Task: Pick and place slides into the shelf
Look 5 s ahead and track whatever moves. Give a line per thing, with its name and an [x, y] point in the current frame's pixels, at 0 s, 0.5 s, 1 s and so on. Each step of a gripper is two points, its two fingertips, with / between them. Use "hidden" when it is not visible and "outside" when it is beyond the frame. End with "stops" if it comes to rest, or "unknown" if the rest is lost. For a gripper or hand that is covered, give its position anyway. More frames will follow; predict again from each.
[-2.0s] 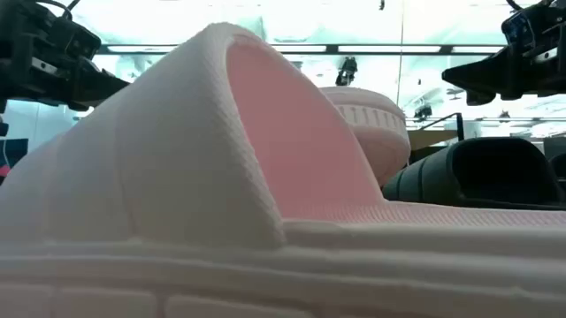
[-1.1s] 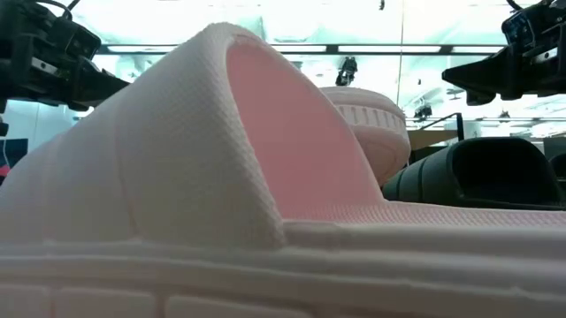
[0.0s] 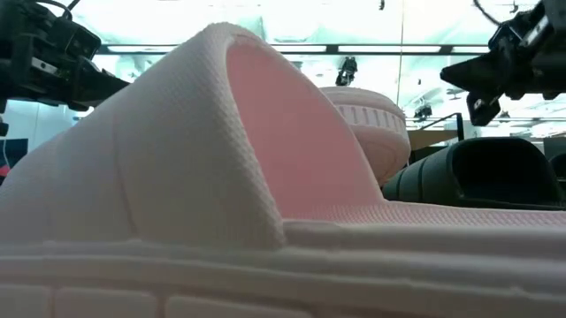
robot's left gripper: [141, 98]/[141, 97] [143, 98]/[142, 98] [151, 67]/[151, 66] [154, 50]/[153, 49] [156, 55]/[156, 55] [160, 67]/[160, 66] [165, 39]/[165, 39] [165, 27]/[165, 27] [132, 55]/[132, 55] outside outside
robot's right gripper: [442, 72]/[441, 73] [445, 21]/[444, 22] [407, 19]/[407, 20] [395, 24]/[396, 25] [467, 83]/[472, 89] [478, 88]/[491, 102] [447, 91]/[458, 105] [446, 90]/[457, 104] [446, 90]/[456, 104] [445, 96]/[455, 109] [442, 113]/[449, 123]

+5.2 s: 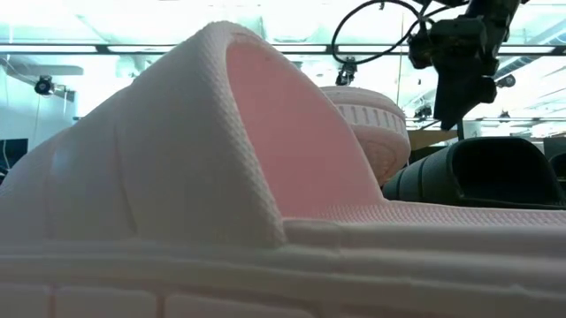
beige slide sandal: hidden hidden hidden hidden hidden hidden hidden [124, 31] [223, 38] hidden hidden
robot's left gripper: outside outside outside outside outside outside outside [151, 34]/[151, 34] [247, 43]/[247, 43] [268, 75]/[268, 75] [277, 99]/[277, 99]
robot's right gripper: [437, 122]/[443, 130] [426, 143]/[430, 148] [418, 144]/[421, 147] [415, 144]/[419, 146] [414, 144]/[418, 146] [414, 144]/[418, 146] [403, 134]/[410, 138] [346, 35]/[352, 49] outside/[372, 3] outside/[391, 4] [381, 8]/[391, 18]

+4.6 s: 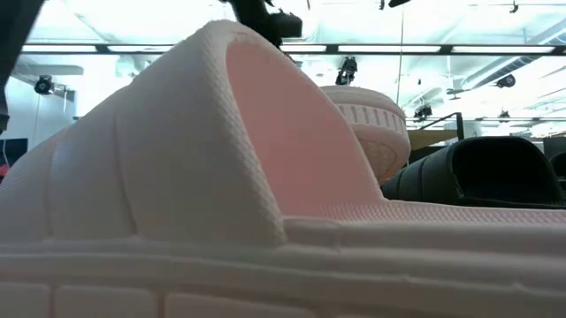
robot's left gripper: [276, 83]/[276, 83] [276, 101]/[276, 101] [278, 110]/[279, 112] [277, 109]/[278, 114] [277, 110]/[279, 115] [276, 112]/[278, 117] [278, 107]/[280, 111] [242, 66]/[245, 67] [161, 75]/[160, 72] [94, 87]/[79, 85] [81, 145]/[74, 159]
robot's right gripper: outside/[389, 6] [381, 11]/[391, 20] [381, 13]/[393, 22] [386, 18]/[397, 26] [386, 18]/[397, 26] [386, 18]/[397, 26] [386, 19]/[397, 27] [386, 29]/[397, 39] [356, 63]/[368, 71] [357, 67]/[368, 74] [362, 70]/[371, 76]

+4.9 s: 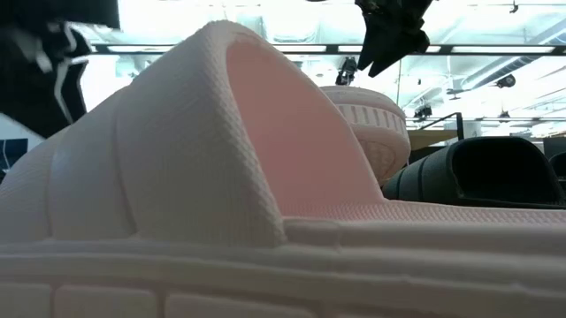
beige slide sandal: hidden hidden hidden [168, 19] [261, 5] [315, 48] hidden hidden hidden hidden hidden
robot's left gripper: [83, 135]/[73, 145] [82, 166]/[79, 185] [86, 185]/[86, 188] [153, 70]/[153, 70] [253, 1]/[253, 1] [307, 51]/[307, 51] [320, 93]/[320, 93] [312, 110]/[314, 112] [313, 104]/[318, 111] [279, 40]/[287, 40] [237, 34]/[237, 32]
robot's right gripper: [361, 70]/[370, 76] [365, 72]/[374, 77] [365, 72]/[374, 78] [364, 58]/[374, 66] [380, 23]/[392, 31] [397, 6]/[408, 16] [406, 21]/[419, 29] [408, 23]/[421, 31] [408, 23]/[421, 31] [411, 34]/[424, 42] [423, 78]/[433, 82]

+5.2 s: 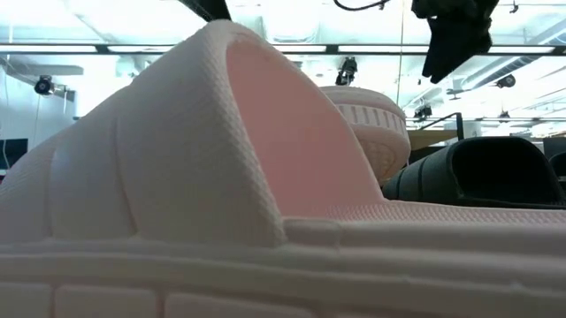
robot's left gripper: [225, 24]/[227, 16] [142, 26]/[142, 3] outside outside outside outside outside outside outside outside outside
robot's right gripper: [426, 77]/[433, 82] [406, 71]/[398, 82] [337, 113]/[334, 119] [292, 156]/[293, 152] [282, 163]/[283, 160] [291, 160]/[291, 160] [289, 174]/[298, 166] [292, 160]/[305, 163] [273, 207]/[273, 207] [291, 194]/[291, 194] [314, 174]/[314, 174]

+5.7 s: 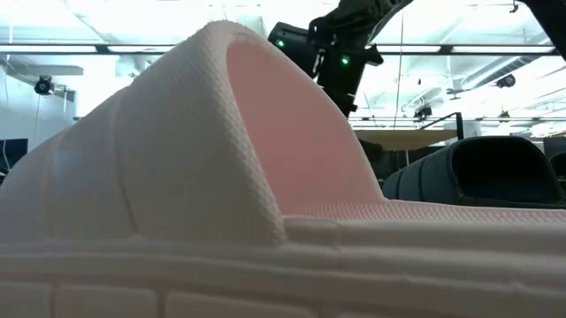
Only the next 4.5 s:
robot's right gripper: [304, 194]/[304, 194] [317, 196]/[317, 196] [291, 181]/[291, 181] [334, 181]/[334, 181] [327, 191]/[327, 191] [298, 185]/[298, 185] [329, 197]/[329, 197] [302, 204]/[302, 204] [287, 196]/[287, 196] [283, 199]/[283, 199]

